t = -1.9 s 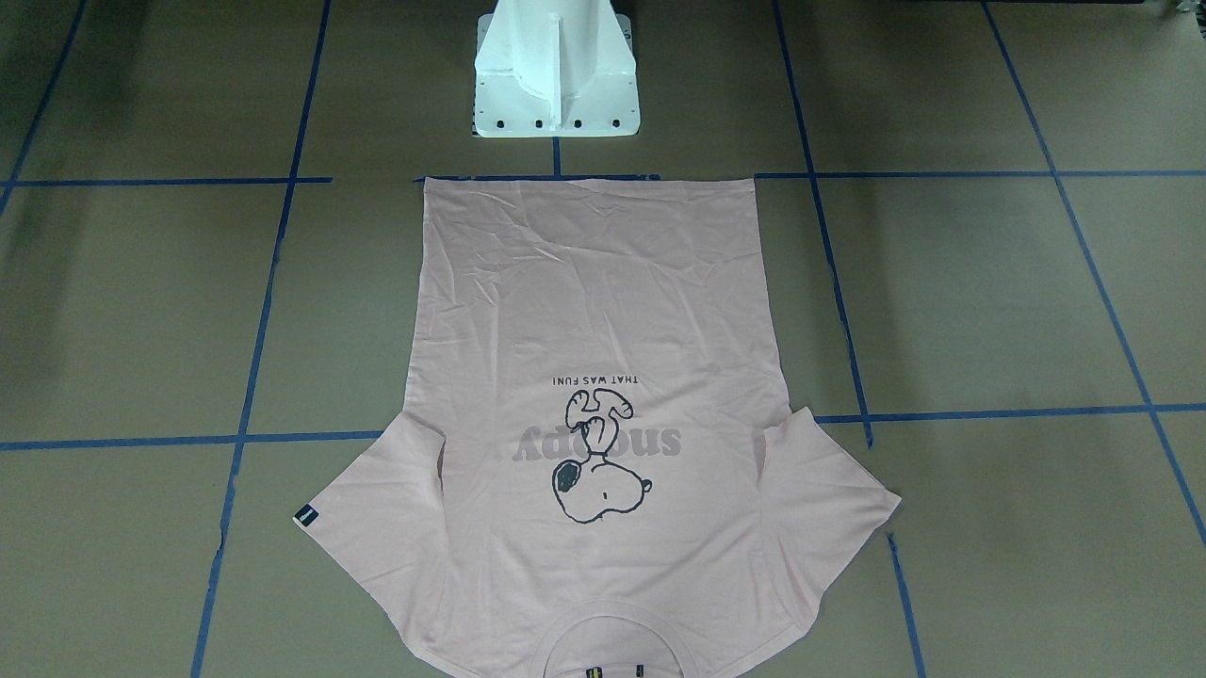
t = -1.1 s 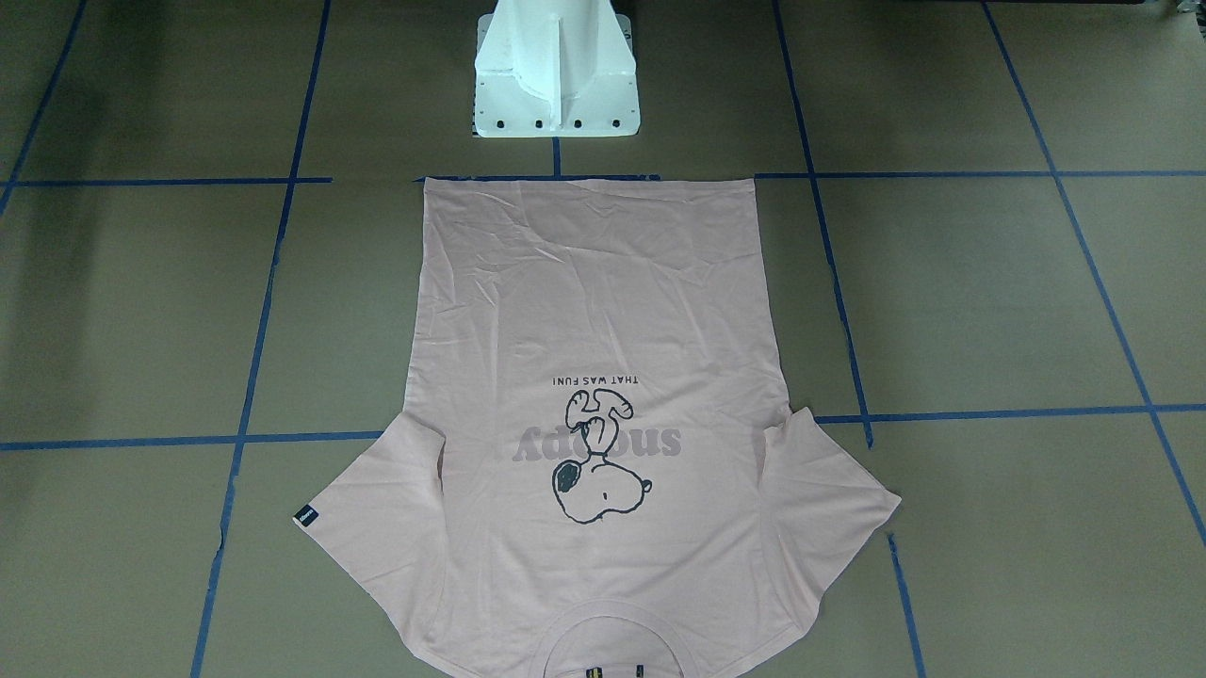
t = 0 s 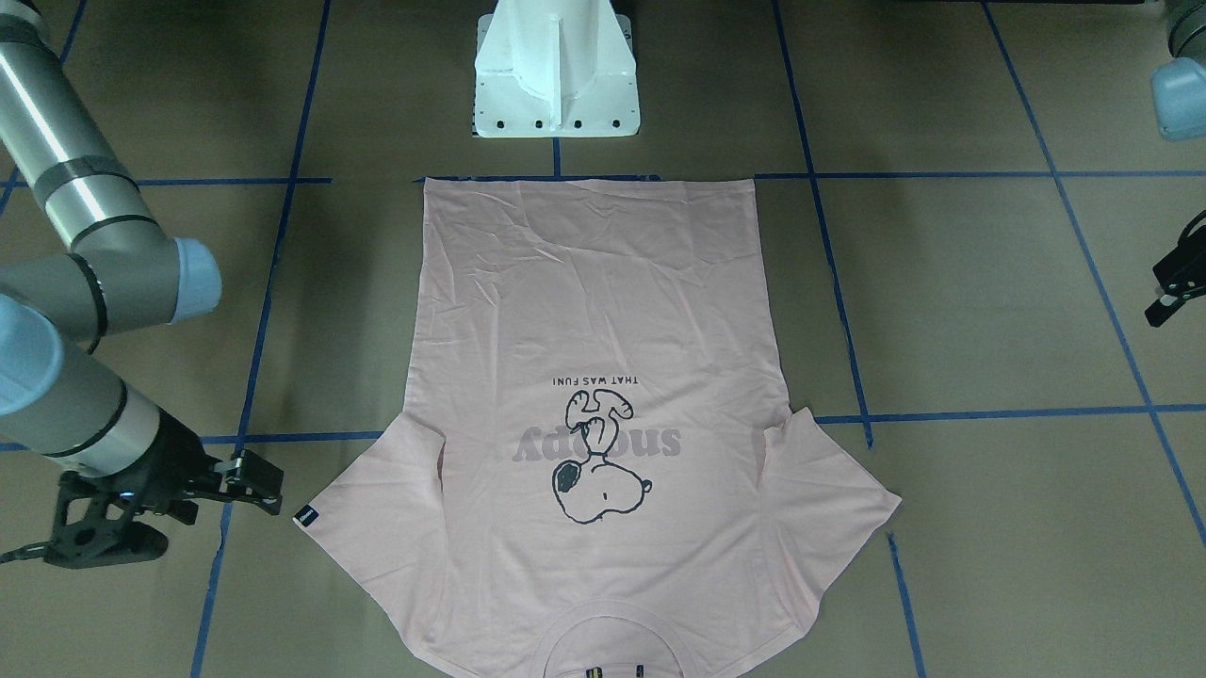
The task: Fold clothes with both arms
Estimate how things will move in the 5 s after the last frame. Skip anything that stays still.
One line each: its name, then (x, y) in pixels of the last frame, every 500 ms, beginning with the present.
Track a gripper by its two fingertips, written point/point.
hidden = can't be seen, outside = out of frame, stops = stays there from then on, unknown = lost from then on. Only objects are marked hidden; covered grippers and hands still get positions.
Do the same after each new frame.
robot's left gripper: outside/(1156, 322) outside/(1139, 328) outside/(1140, 324) outside/(1140, 324) outside/(1140, 324) outside/(1127, 319) (1204, 338)/(1127, 316) (1204, 337)/(1128, 316) outside/(1129, 324) (1090, 386)/(1015, 385) (978, 448)/(907, 457)
robot's right gripper: (270, 507)/(192, 517) (327, 510)/(252, 520) (341, 514)/(270, 523) (341, 515)/(277, 523) (327, 522)/(311, 524) (360, 522)/(359, 522) (469, 499)/(467, 500) (535, 508)/(528, 510) (553, 500)/(503, 510) (502, 447)/(419, 444) (333, 404)/(242, 405)

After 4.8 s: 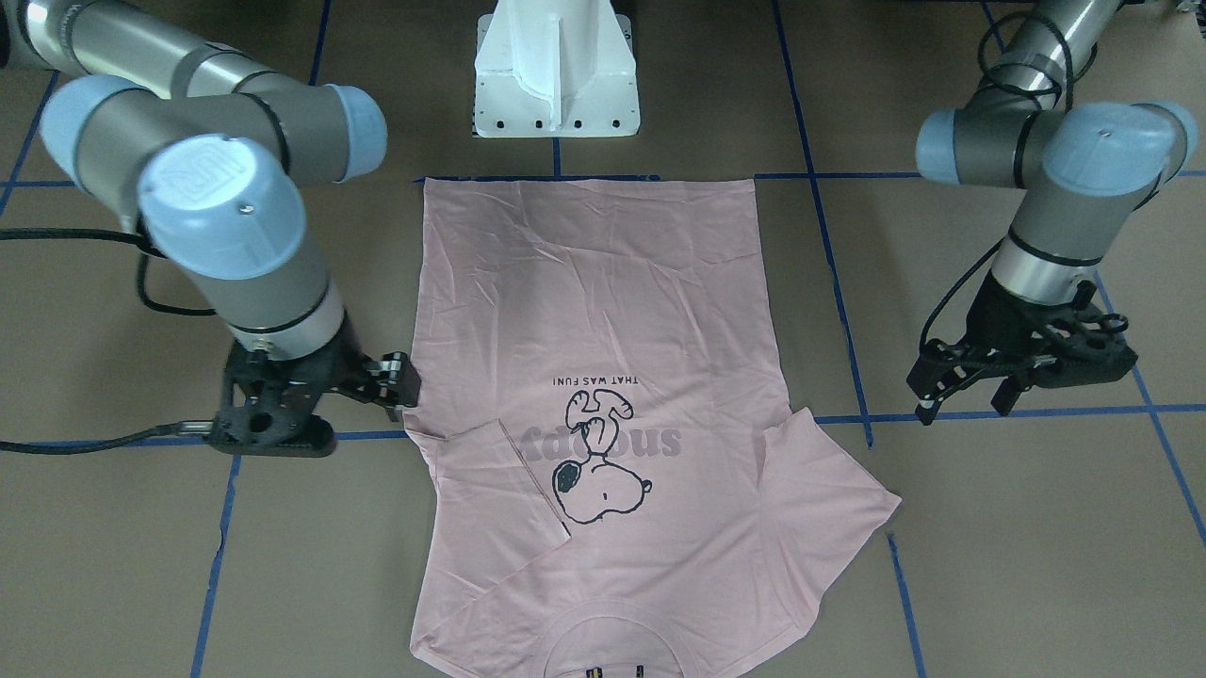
robot's left gripper: (996, 415)/(925, 422) (955, 492)/(887, 498) (922, 498)/(859, 501) (919, 500)/(862, 503) (913, 503)/(864, 506) (888, 509)/(887, 509) (843, 495)/(842, 495) (691, 501)/(690, 501) (674, 516)/(660, 518) (702, 457)/(637, 460) (747, 325)/(674, 325)
robot's right gripper: (393, 413)/(305, 410) (286, 387)/(195, 393) (286, 383)/(197, 389) (289, 382)/(199, 388) (290, 382)/(200, 388) (290, 382)/(200, 388) (289, 382)/(200, 389) (288, 382)/(199, 389) (289, 383)/(200, 389) (293, 375)/(206, 379) (345, 307)/(271, 303)

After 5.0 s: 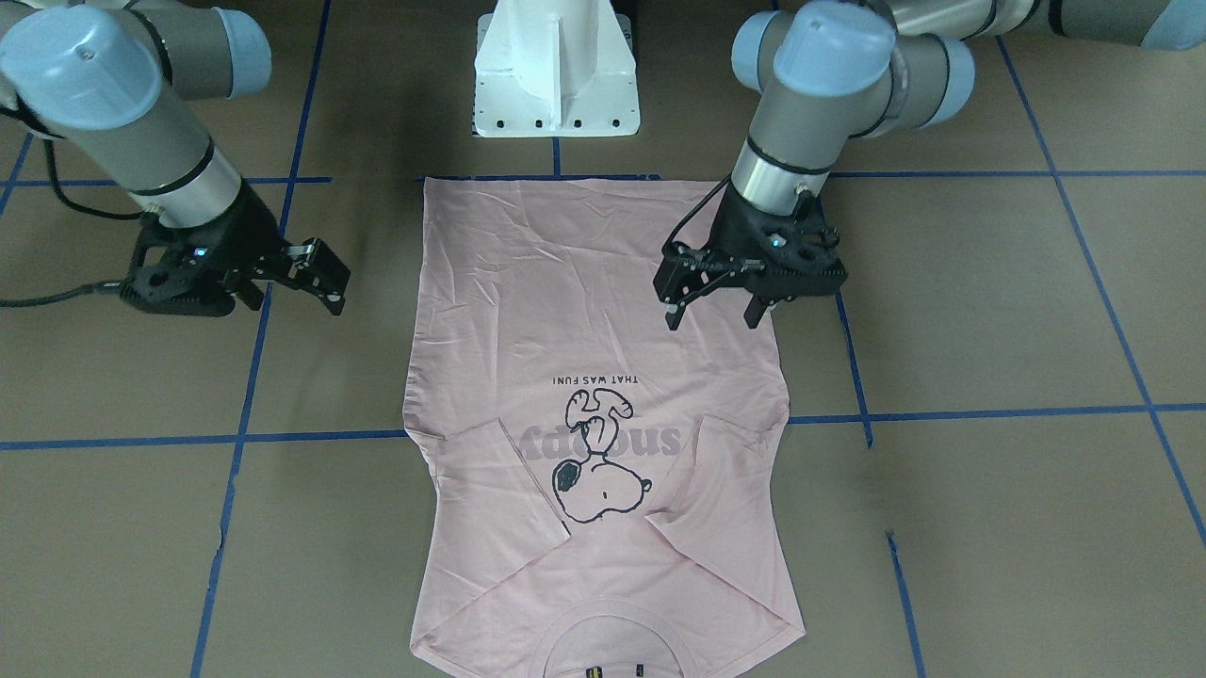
robot's left gripper: (743, 333)/(671, 334) (783, 267)/(710, 262) (786, 259)/(713, 252) (783, 256)/(710, 250) (781, 255)/(707, 249) (780, 255)/(706, 248) (780, 255)/(706, 248) (778, 254)/(704, 247) (772, 246)/(706, 248) (735, 204)/(682, 221) (764, 192)/(716, 213)
robot's right gripper: (338, 312)/(263, 308) (435, 231)/(374, 227) (459, 186)/(400, 180) (465, 193)/(407, 188) (465, 198)/(408, 193) (456, 197)/(400, 192) (450, 195)/(413, 192) (438, 190)/(436, 190) stops

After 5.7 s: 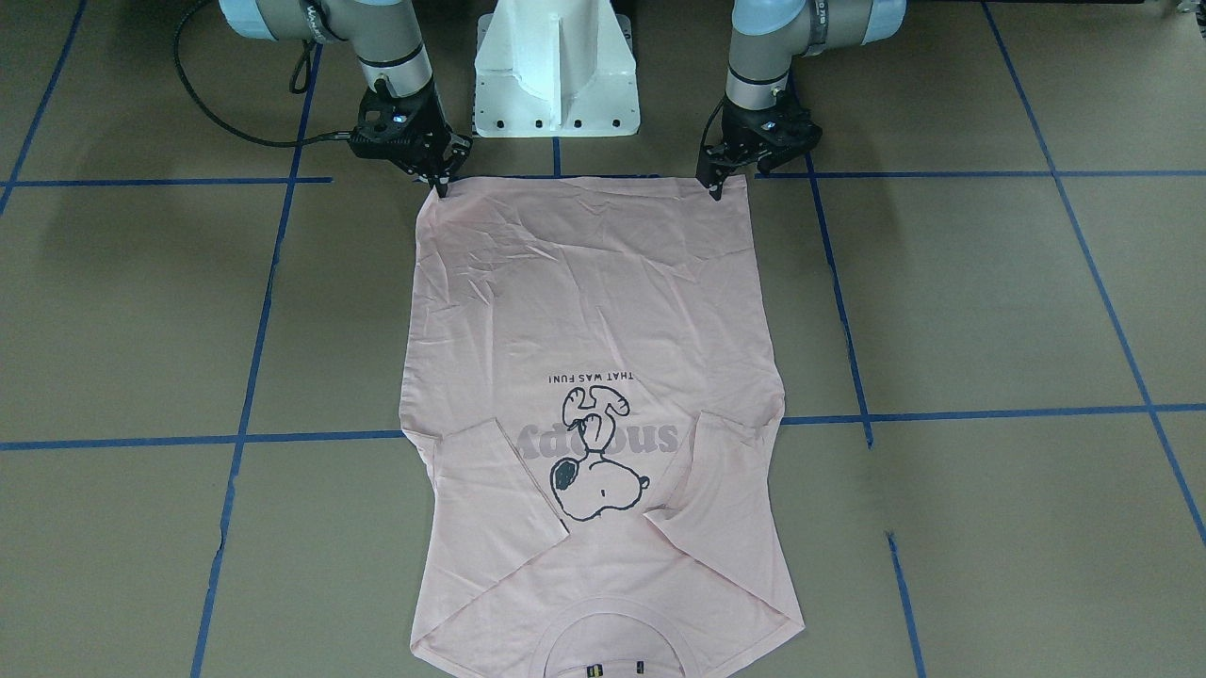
pink Snoopy T-shirt: (596, 433) (596, 433) (596, 433) (588, 410) (573, 365) (558, 321) (551, 316) (553, 356) (554, 387) (554, 395) (554, 402)
robot's left gripper: (759, 177)/(715, 199) (754, 178)/(716, 197) (733, 189)/(730, 191) (720, 173)/(718, 173) (708, 146)/(706, 146) (693, 65)/(692, 65) (683, 48)/(682, 48) (694, 135)/(693, 135) (729, 261)/(727, 261) (763, 363)/(761, 363) (767, 411)/(765, 412)
robot's right gripper: (444, 195)/(442, 194) (442, 196)/(441, 196) (440, 199)/(439, 198) (439, 192)/(438, 192) (425, 141)/(423, 141) (400, 54)/(398, 54) (405, 76)/(404, 76) (395, 194)/(393, 194) (372, 313)/(370, 313) (365, 418)/(364, 418) (355, 490)/(353, 490)

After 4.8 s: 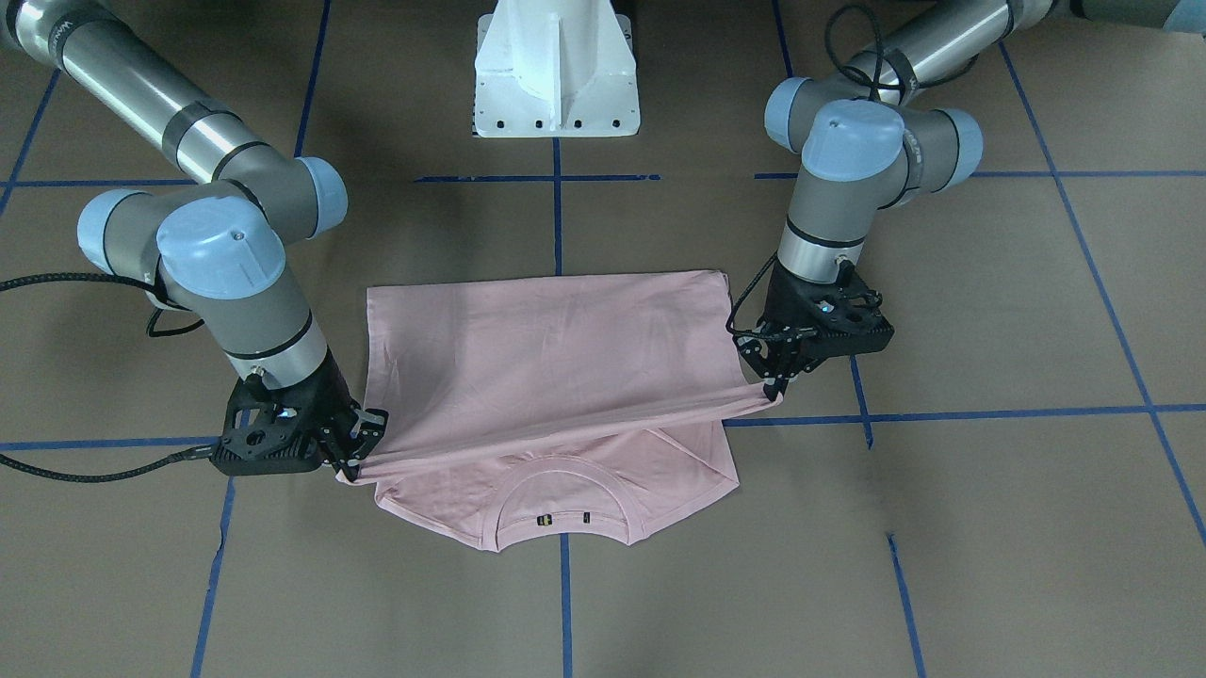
pink Snoopy T-shirt: (554, 401) (554, 404) (554, 407) (554, 409) (554, 409) (554, 409) (554, 409) (555, 409) (556, 409) (531, 385) (486, 336)
robot's left gripper: (772, 397)/(771, 397) (755, 431)/(754, 431) (753, 435)/(751, 436) (780, 425)/(722, 432) (777, 398)/(709, 403) (777, 376)/(709, 377) (775, 371)/(707, 372) (772, 368)/(704, 368) (771, 366)/(703, 366) (769, 362)/(700, 361) (765, 347)/(695, 346)
robot's right gripper: (355, 473)/(353, 473) (366, 503)/(365, 503) (371, 503)/(367, 503) (404, 477)/(342, 482) (371, 377)/(302, 378) (407, 329)/(345, 323) (408, 323)/(346, 316) (398, 324)/(338, 317) (377, 325)/(366, 323) (368, 302)/(367, 302) (352, 172)/(351, 172)

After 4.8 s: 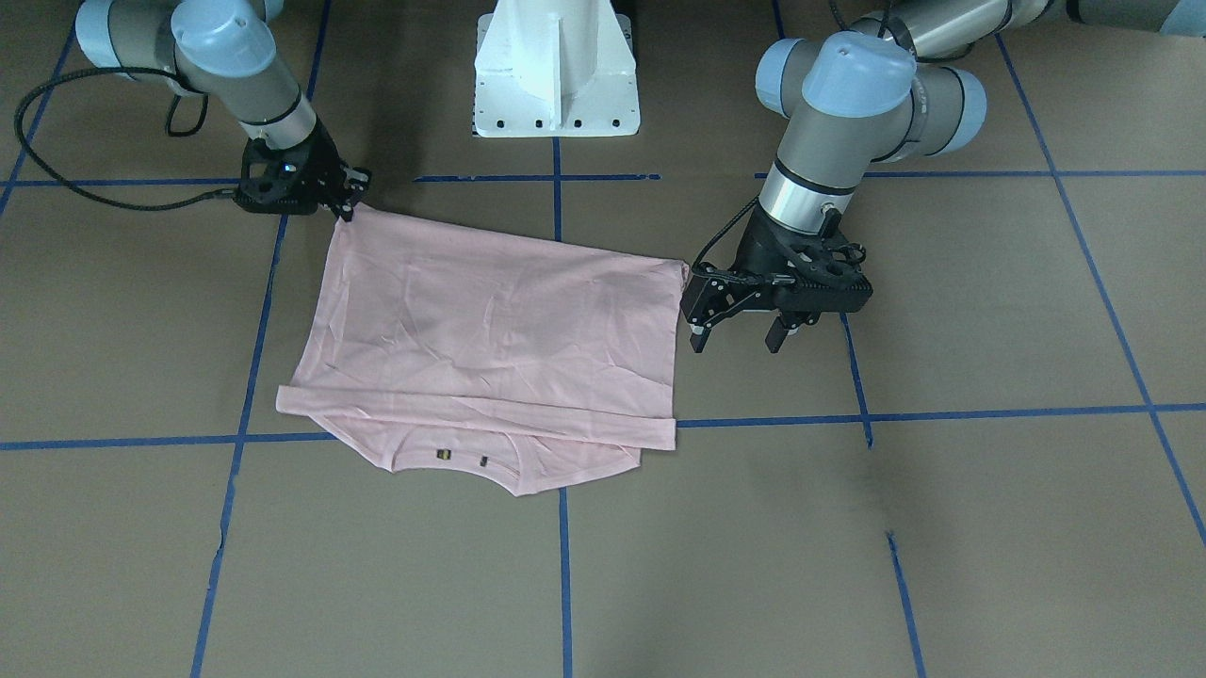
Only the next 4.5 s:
pink Snoopy T-shirt: (494, 350) (470, 309) (449, 271) stops
robot's left gripper: (767, 352)/(697, 352) (759, 339)/(690, 337) (718, 296)/(655, 300) (678, 253)/(622, 267) (673, 249)/(619, 264) (669, 249)/(618, 264) (665, 249)/(618, 263) (644, 256)/(632, 260) stops
robot's right gripper: (350, 219)/(349, 219) (363, 115)/(360, 115) (407, 112)/(362, 112) (419, 133)/(361, 135) stops

